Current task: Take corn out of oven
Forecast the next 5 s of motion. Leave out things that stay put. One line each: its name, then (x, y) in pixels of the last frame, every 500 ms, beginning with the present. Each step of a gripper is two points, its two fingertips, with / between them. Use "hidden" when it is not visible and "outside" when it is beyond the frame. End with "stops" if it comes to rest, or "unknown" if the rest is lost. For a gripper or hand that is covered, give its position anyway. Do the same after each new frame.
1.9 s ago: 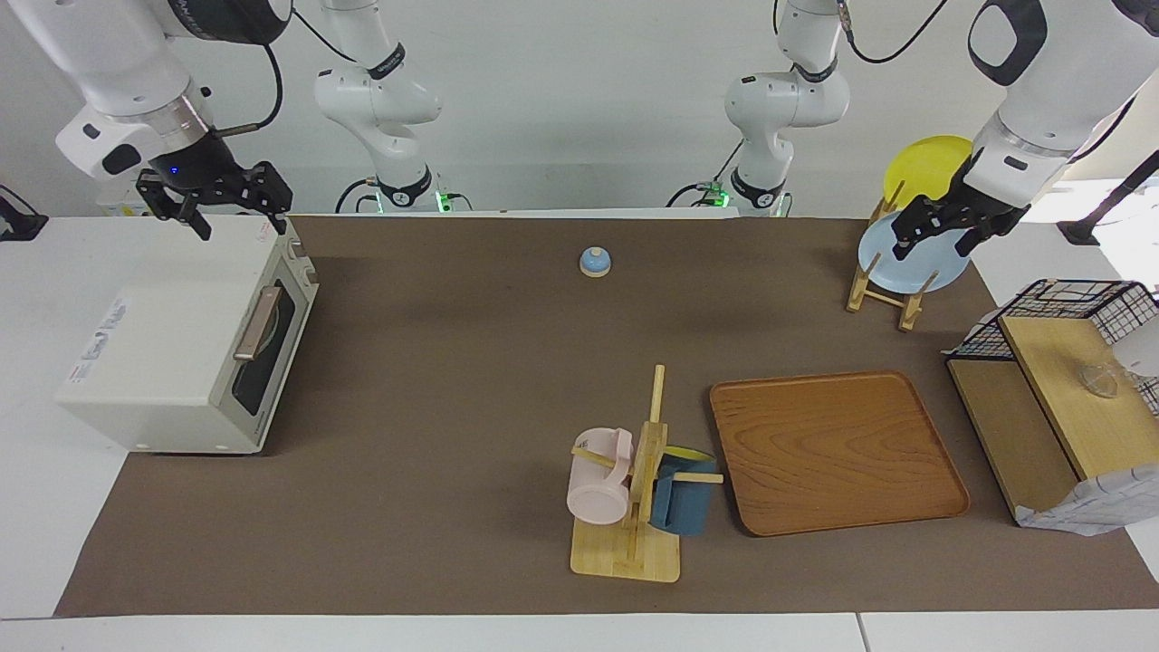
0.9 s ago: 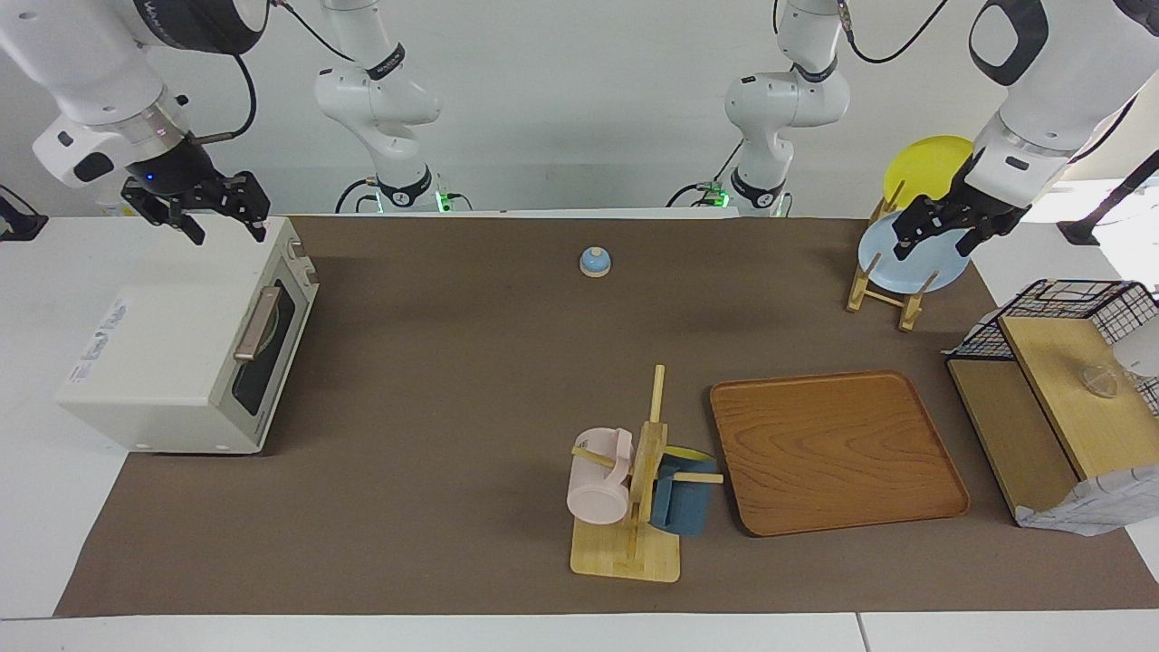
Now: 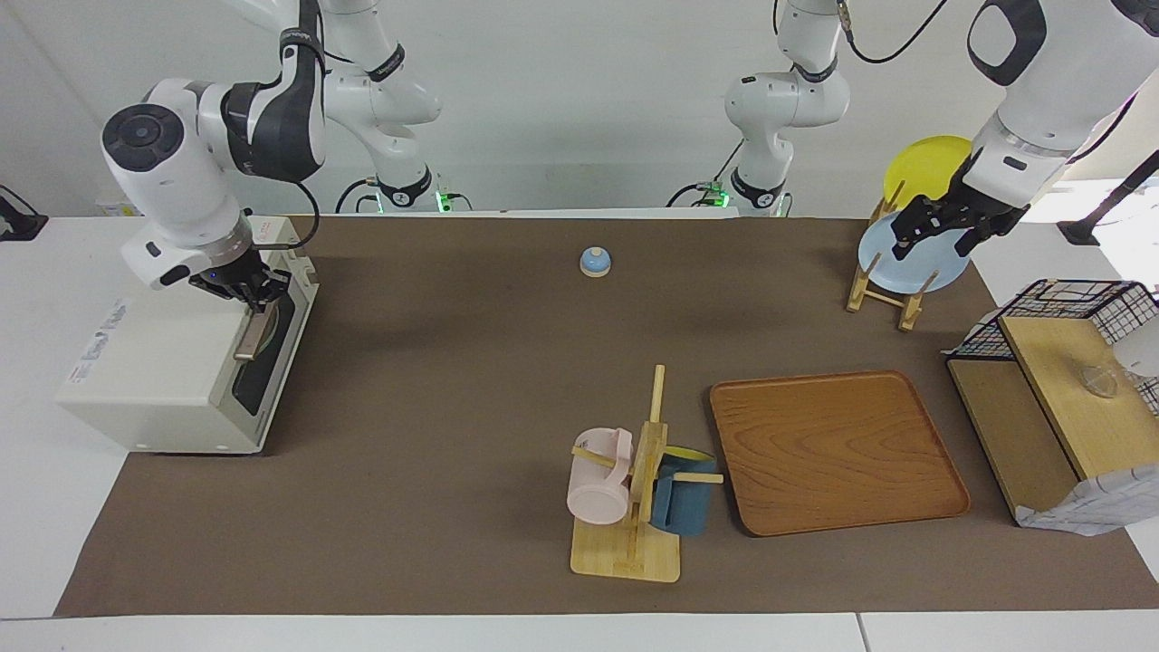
toaster oven door: (270, 344) (272, 344) (302, 354) (324, 370) stops
light green plate: hidden hidden (252, 333) (267, 336) (274, 337) (276, 337) (277, 337) (277, 337) (279, 346) (379, 333) (527, 351)
yellow corn cob: hidden hidden (264, 324) (282, 323) (292, 326) (294, 328) (295, 330) (295, 330) (286, 337) (375, 324) (524, 344)
robot's right gripper: (258, 307)/(259, 307) (265, 315)/(266, 315) (342, 352)/(342, 352) (375, 392)/(376, 392) (383, 374)/(399, 376) (334, 327)/(361, 333) (327, 331)/(353, 335) (325, 338)/(346, 340) (330, 338)/(331, 338) (427, 325)/(428, 325) (613, 351)/(615, 352)

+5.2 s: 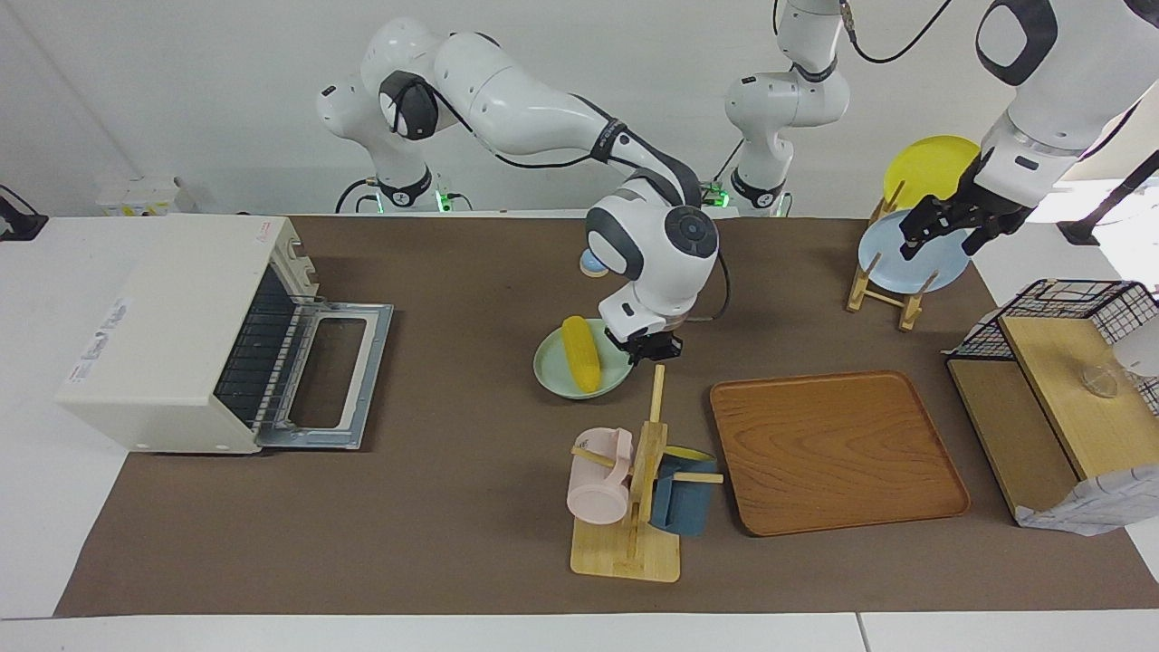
toaster oven door: (328, 375) (328, 375) (328, 375) (328, 375) (328, 375) (327, 373) (306, 361) (272, 344) stops
light green plate: (583, 359) (592, 368) (592, 368) (592, 369) (593, 374) (602, 381) (614, 386) stops
yellow corn cob: (581, 353) (590, 364) (590, 364) (591, 365) (598, 373) (649, 396) (749, 426) (798, 438) stops
robot's left gripper: (912, 256)/(970, 251) (894, 256)/(953, 253) (779, 296)/(835, 294) (607, 333)/(656, 328) (564, 376)/(610, 369) (619, 399)/(646, 394) (783, 446)/(813, 443) (788, 454)/(825, 449) (856, 389)/(914, 379) (913, 279)/(971, 270) (914, 270)/(972, 262)
robot's right gripper: (632, 363)/(633, 364) (638, 367)/(658, 373) (442, 367)/(444, 368) (384, 380)/(385, 380) (385, 386)/(385, 386) (378, 386)/(378, 386) (328, 351)/(329, 351) (256, 318)/(266, 318) (205, 232)/(271, 232) stops

